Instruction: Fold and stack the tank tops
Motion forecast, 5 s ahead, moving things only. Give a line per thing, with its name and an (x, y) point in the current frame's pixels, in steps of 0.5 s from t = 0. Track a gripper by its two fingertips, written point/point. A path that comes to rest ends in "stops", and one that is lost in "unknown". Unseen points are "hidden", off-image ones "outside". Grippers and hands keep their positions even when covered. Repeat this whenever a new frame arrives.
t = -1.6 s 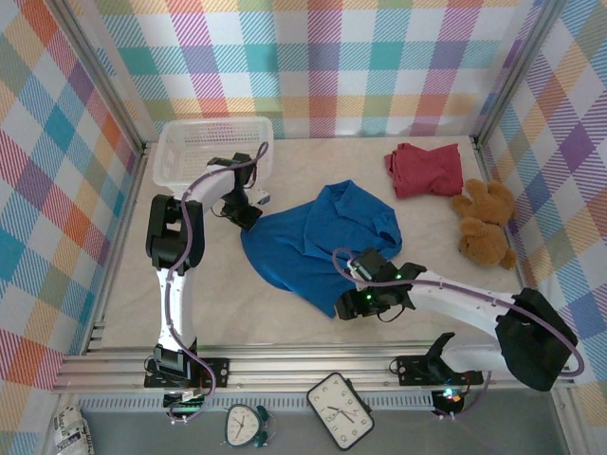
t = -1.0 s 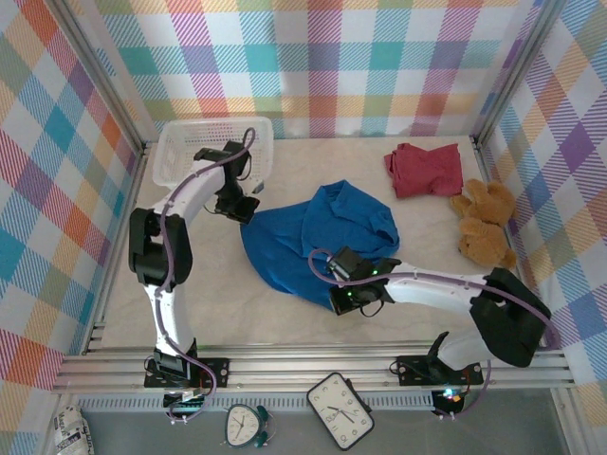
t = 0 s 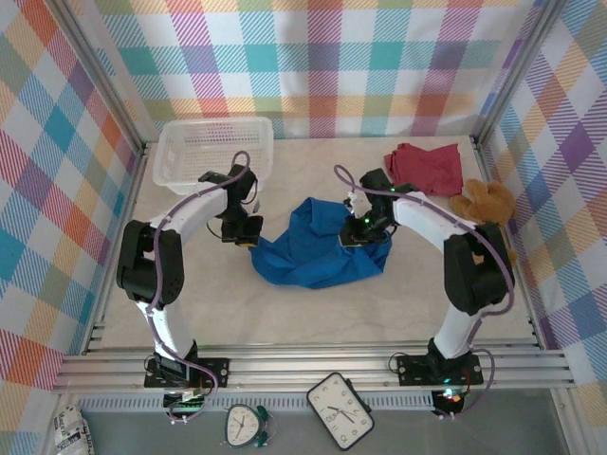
blue tank top: (322, 247) (321, 247) (321, 247) (321, 247) (318, 247) (317, 247) (317, 247) (313, 237) (298, 204) (295, 195) (317, 150)
robot's left gripper: (252, 245)/(252, 245) (246, 245)/(246, 245) (245, 250)/(245, 250) (242, 254)/(242, 254) (239, 254)/(239, 254) (237, 254)/(237, 254) (236, 256)/(236, 256) (232, 242)/(232, 242) (191, 174)/(191, 174) (201, 132)/(201, 132) (217, 82)/(217, 82)
robot's right gripper: (342, 244)/(346, 244) (339, 240)/(347, 239) (348, 251)/(358, 248) (340, 247)/(343, 246) (342, 243)/(351, 241) (346, 250)/(355, 249) (341, 251)/(345, 251) (352, 235)/(352, 235) (375, 183)/(375, 182) (381, 128)/(381, 128) (413, 66)/(413, 65)

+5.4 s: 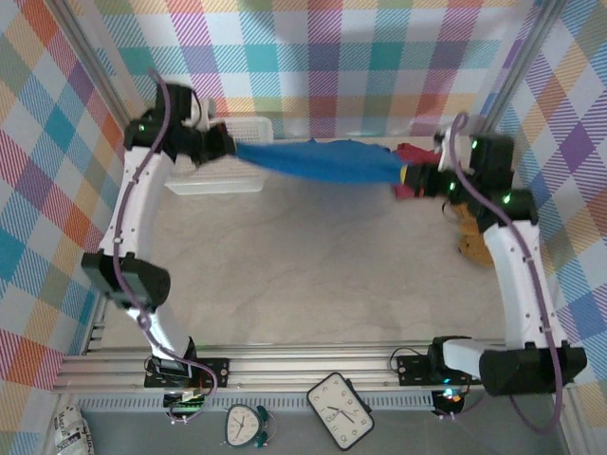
blue tank top: (324, 161) (317, 252) (312, 258) (311, 260) (303, 260) (295, 260) (286, 260) (293, 264) (303, 270) (313, 275) (313, 275)
robot's left gripper: (234, 148)/(234, 148) (234, 279)/(234, 279) (220, 286)/(225, 283) (237, 277)/(244, 273) (236, 284)/(241, 282) (214, 265)/(221, 263) (210, 244)/(221, 242) (223, 282)/(234, 277) (234, 273)/(245, 271) (232, 235)/(244, 239) (219, 227)/(229, 234)
robot's right gripper: (403, 171)/(403, 171) (367, 312)/(367, 312) (361, 326)/(366, 328) (341, 283)/(354, 285) (319, 276)/(331, 277) (288, 288)/(299, 288) (314, 245)/(328, 244) (334, 246)/(347, 246) (352, 279)/(366, 283) (354, 250)/(374, 250) (334, 221)/(349, 211)

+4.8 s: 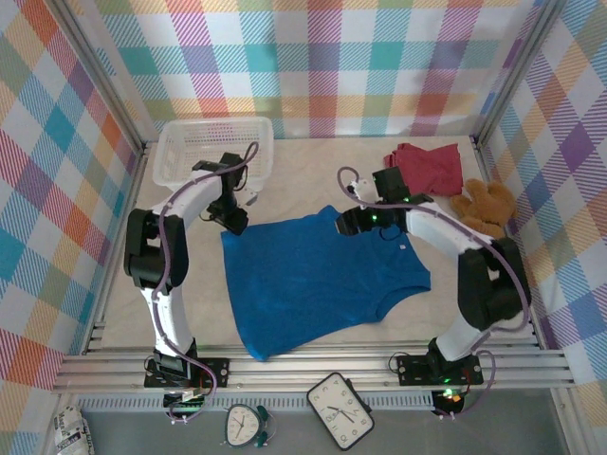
robot's left gripper: (225, 225)/(236, 231) (218, 230)/(227, 236) (222, 233)/(225, 235) (223, 231)/(224, 232) (223, 232)/(224, 232) (222, 229)/(222, 229) (222, 244)/(222, 244) (227, 260)/(228, 260) (226, 264)/(232, 268) (240, 251)/(249, 255) (249, 257)/(258, 259)
robot's right gripper: (340, 224)/(357, 217) (331, 215)/(344, 204) (328, 210)/(337, 201) (328, 209)/(334, 202) (327, 208)/(327, 207) (331, 204)/(331, 203) (337, 219)/(337, 218) (342, 236)/(343, 234) (345, 246)/(349, 241) (340, 233)/(347, 229) (329, 235)/(335, 233)

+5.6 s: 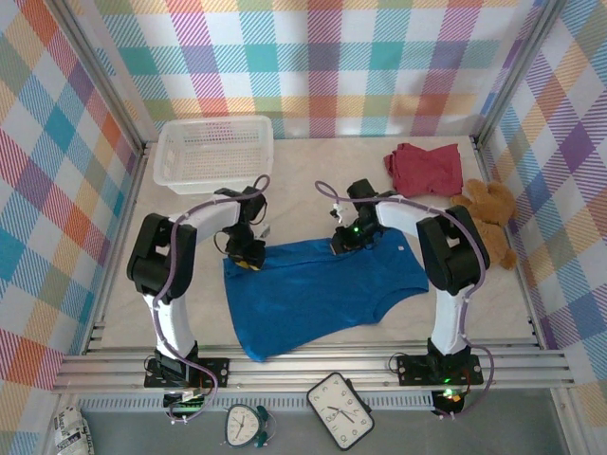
robot's left gripper: (249, 267)/(256, 269) (245, 271)/(252, 273) (253, 257)/(257, 257) (250, 276)/(250, 276) (239, 261)/(245, 262) (233, 251)/(243, 253) (232, 259)/(243, 260) (230, 259)/(241, 260) (228, 260)/(240, 261) (220, 264)/(231, 266) (215, 262)/(226, 264)
robot's right gripper: (335, 252)/(339, 251) (335, 253)/(341, 252) (326, 243)/(333, 242) (322, 237)/(330, 236) (319, 228)/(327, 228) (354, 208)/(367, 207) (367, 213)/(379, 215) (371, 210)/(382, 212) (380, 209)/(392, 207) (377, 212)/(387, 209) (375, 212)/(378, 211)

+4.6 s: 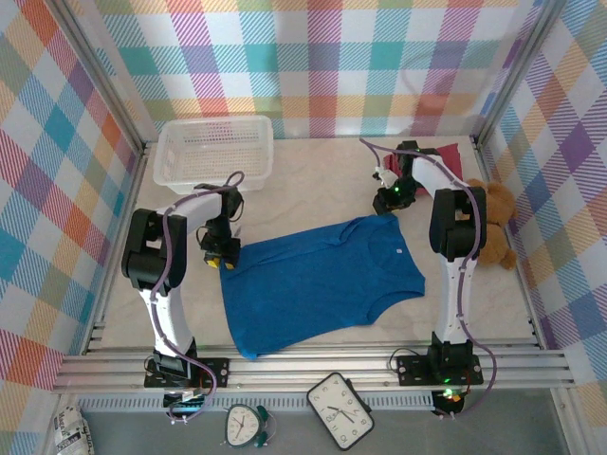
blue tank top: (311, 282) (308, 279) (300, 276) stops
robot's left gripper: (218, 266)/(228, 268) (214, 260)/(225, 262) (205, 247)/(215, 249) (202, 236)/(212, 238) (206, 230)/(217, 232) (211, 228)/(223, 229) (214, 236)/(224, 236) (224, 235)/(232, 235) (226, 239)/(234, 239) (221, 246)/(227, 247) (215, 250)/(221, 250)
robot's right gripper: (377, 213)/(385, 211) (374, 211)/(376, 211) (375, 207)/(377, 207) (373, 206)/(380, 204) (370, 216)/(378, 214) (372, 214)/(372, 214) (370, 201)/(371, 201) (371, 213)/(372, 213) (370, 239)/(370, 239) (382, 236)/(382, 235) (364, 243)/(364, 242)

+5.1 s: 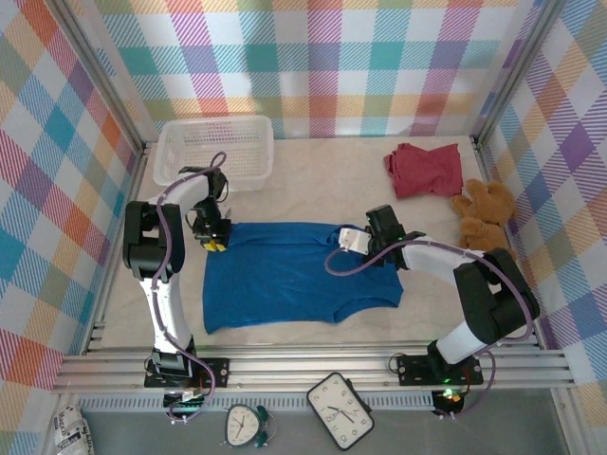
robot's left gripper: (215, 250)/(220, 250) (214, 250)/(220, 251) (225, 245)/(230, 244) (226, 246)/(232, 246) (226, 246)/(232, 246) (224, 247)/(229, 246) (221, 251)/(223, 251) (214, 253)/(216, 253) (217, 239)/(221, 238) (228, 271)/(239, 268) (208, 304)/(221, 297)
robot's right gripper: (364, 246)/(364, 245) (373, 259)/(381, 245) (371, 244)/(388, 248) (377, 247)/(386, 261) (374, 244)/(378, 256) (377, 230)/(378, 231) (380, 239)/(380, 239) (388, 243)/(396, 248) (382, 227)/(396, 235) (327, 255)/(339, 249) (325, 302)/(330, 283)

